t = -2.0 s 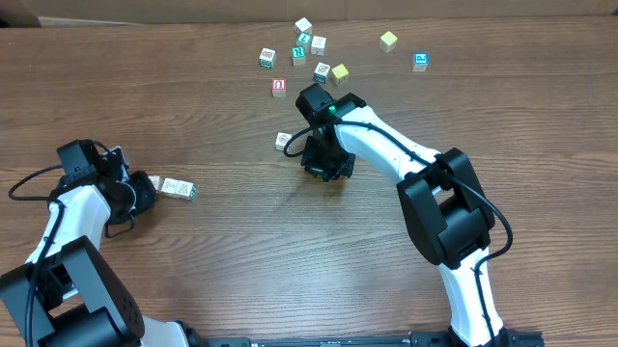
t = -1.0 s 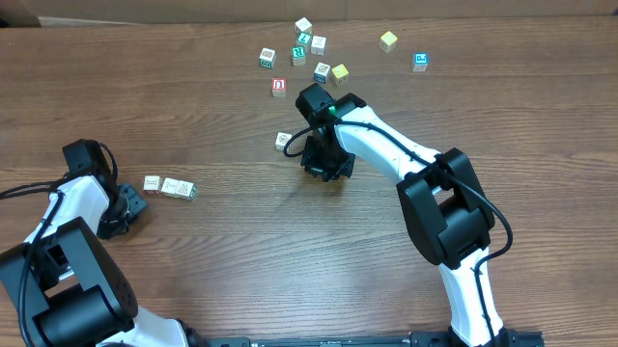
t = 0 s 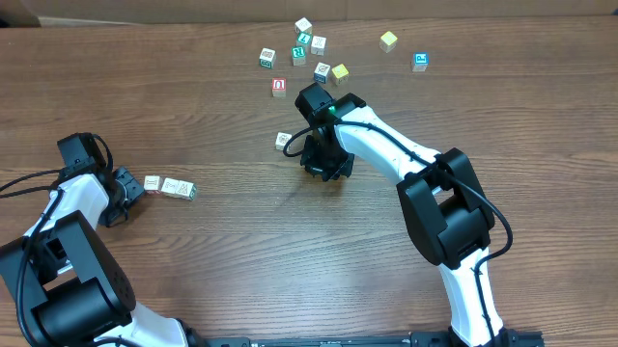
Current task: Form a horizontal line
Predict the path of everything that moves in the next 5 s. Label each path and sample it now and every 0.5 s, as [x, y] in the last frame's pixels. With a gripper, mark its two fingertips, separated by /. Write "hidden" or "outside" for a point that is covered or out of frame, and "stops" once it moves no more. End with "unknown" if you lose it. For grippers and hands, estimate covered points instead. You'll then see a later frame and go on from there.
blue number 5 block: hidden hidden [130, 180] [130, 180] [136, 183] [139, 185] [140, 186] [141, 186] [144, 187] [147, 188] [153, 189]
white block with red side: [153, 184] [153, 184] [153, 184] [153, 184] [153, 185] [154, 186] [156, 186] [156, 186] [160, 187] [163, 188] [169, 188]
white block with green side: [186, 191] [186, 191] [186, 191] [186, 191] [186, 191] [186, 191] [187, 191] [187, 191] [190, 192] [194, 192] [199, 193]
robot's left gripper: [126, 199]/[126, 199] [132, 195]/[132, 195] [130, 211]/[130, 211] [96, 184]/[96, 184] [125, 168]/[125, 168] [132, 169]/[132, 169] [134, 171]/[134, 171] [135, 173]/[135, 173] [140, 174]/[140, 174] [142, 176]/[142, 176] [150, 176]/[150, 176]

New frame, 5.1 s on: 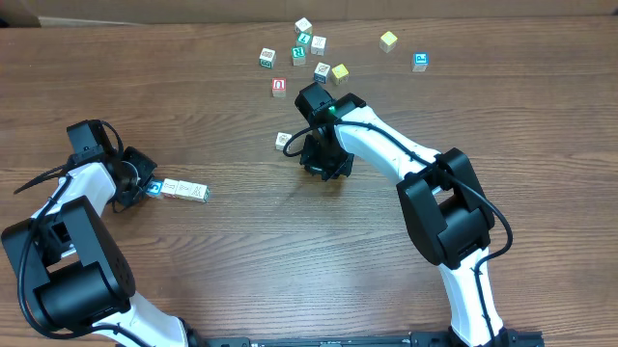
blue number 5 block: [154, 189] [156, 190] [156, 193] [156, 195] [156, 197] [158, 204] [158, 206] [158, 206] hidden hidden [160, 206]
robot's left gripper: [150, 177]/[150, 177] [150, 178]/[151, 178] [150, 181]/[150, 181] [149, 189]/[149, 189] [147, 186]/[147, 186] [141, 207]/[141, 207] [124, 212]/[124, 212] [164, 204]/[164, 204] [181, 222]/[181, 222] [162, 230]/[163, 230] [158, 224]/[158, 224]
robot's right gripper: [316, 172]/[323, 173] [307, 178]/[307, 178] [240, 198]/[240, 198] [241, 208]/[241, 208] [231, 196]/[231, 196] [241, 198]/[241, 198] [257, 200]/[257, 200] [272, 195]/[274, 195] stops

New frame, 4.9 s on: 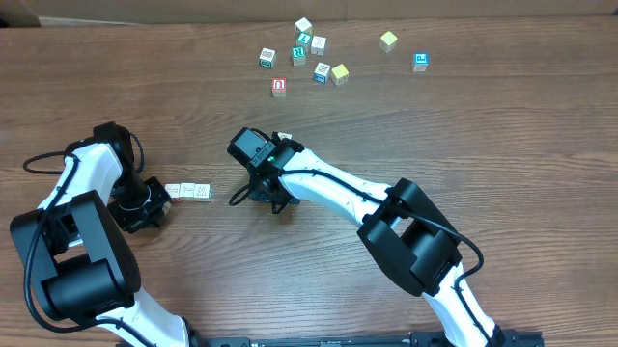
robot's left gripper: [159, 224]/[159, 224] [149, 232]/[149, 232] [178, 208]/[178, 208] [167, 223]/[167, 223] [154, 225]/[154, 225] [152, 239]/[152, 239] [170, 213]/[170, 212] [155, 222]/[155, 222] [150, 216]/[151, 216] [148, 219]/[149, 219] [136, 226]/[136, 226]

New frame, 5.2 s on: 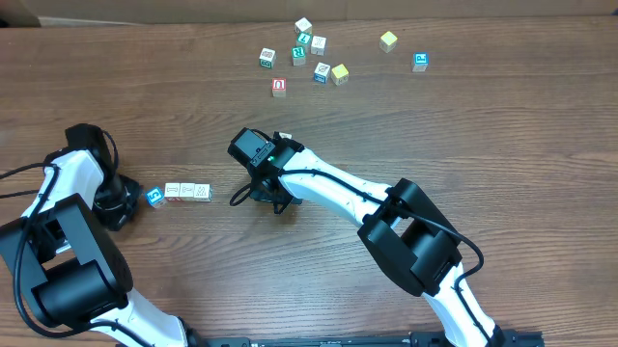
robot's left gripper: [127, 220]/[127, 220] [143, 205]/[144, 205] [143, 198]/[144, 197] [146, 191]/[146, 191] [134, 236]/[134, 235] [151, 212]/[152, 212] [157, 205]/[157, 205] [159, 205]/[159, 205] [162, 203]/[162, 203] [156, 212]/[156, 212] [140, 140]/[140, 140]

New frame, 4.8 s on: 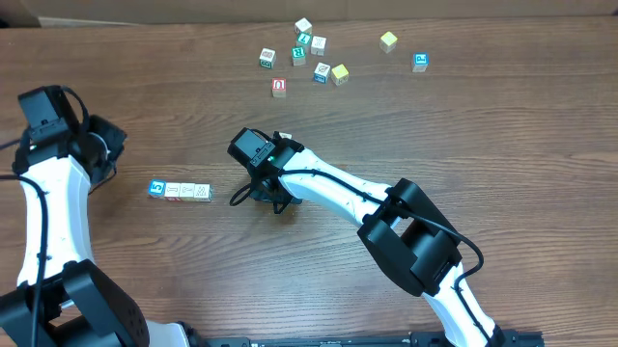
robot's left gripper: [116, 144]/[116, 144] [167, 162]/[167, 162] [169, 172]/[169, 172] [160, 175]/[160, 175] [146, 173]/[146, 173] [118, 200]/[118, 200] [120, 201]/[120, 201] [115, 193]/[115, 193] [119, 186]/[119, 186] stops
robot's right gripper: [275, 193]/[278, 193] [275, 192]/[279, 192] [275, 192]/[279, 192] [275, 192]/[279, 192] [275, 192]/[279, 192] [273, 189]/[277, 189] [255, 190]/[255, 190] [253, 187]/[253, 187] [239, 183]/[239, 183] [229, 185]/[229, 185] [222, 192]/[222, 192]

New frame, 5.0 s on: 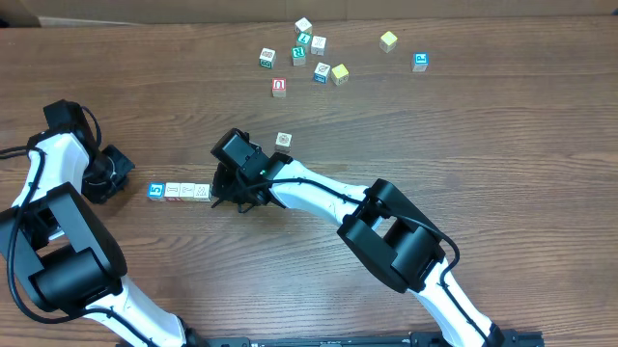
robot's left gripper: [122, 186]/[122, 186] [129, 186]/[129, 186] [139, 189]/[139, 189] [150, 188]/[151, 188] [150, 188]/[151, 188] [137, 193]/[137, 192] [149, 120]/[149, 120] [186, 137]/[187, 137] [181, 165]/[181, 165] [180, 171]/[180, 171] [178, 176]/[178, 175]
robot's right gripper: [222, 192]/[222, 192] [218, 196]/[218, 196] [217, 197]/[217, 197] [217, 196]/[217, 196] [217, 196]/[217, 196] [241, 195]/[241, 195] [277, 184]/[277, 184] stops

